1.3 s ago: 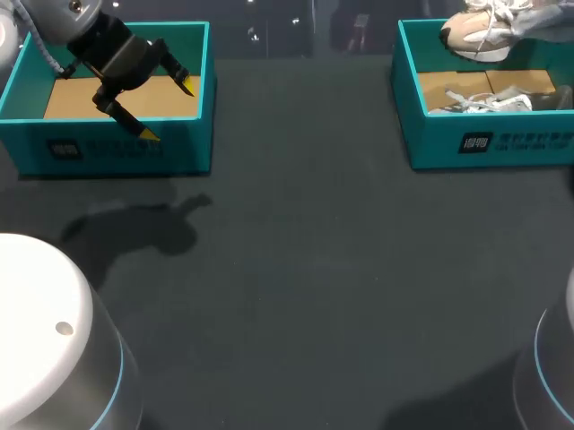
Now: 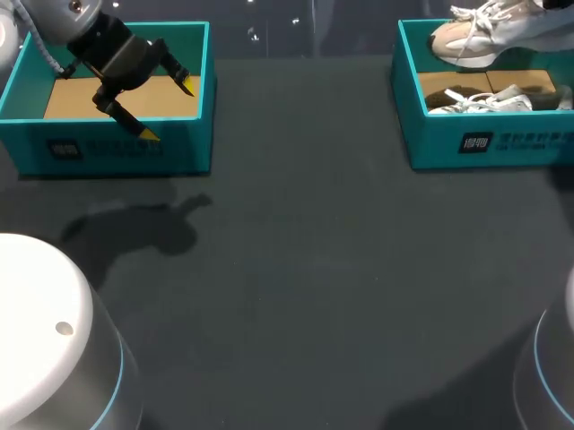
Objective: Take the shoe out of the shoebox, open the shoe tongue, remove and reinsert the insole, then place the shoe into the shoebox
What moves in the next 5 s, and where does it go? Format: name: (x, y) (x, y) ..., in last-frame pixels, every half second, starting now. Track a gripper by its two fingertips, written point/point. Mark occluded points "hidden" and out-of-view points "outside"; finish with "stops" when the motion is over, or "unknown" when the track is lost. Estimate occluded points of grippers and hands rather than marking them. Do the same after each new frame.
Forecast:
white sneaker: (509, 31) (500, 41) (494, 46) (489, 54) (486, 61) (485, 65) stops
robot's right gripper: outside (569, 31)/outside (557, 37)/(566, 35) (550, 47)/(559, 46) (545, 57)/(553, 56) (539, 63)/(547, 61) (537, 71)/(545, 70) (532, 74)/(546, 72) (515, 66)/(549, 61) (520, 54)/(561, 46) (527, 46)/(569, 38)

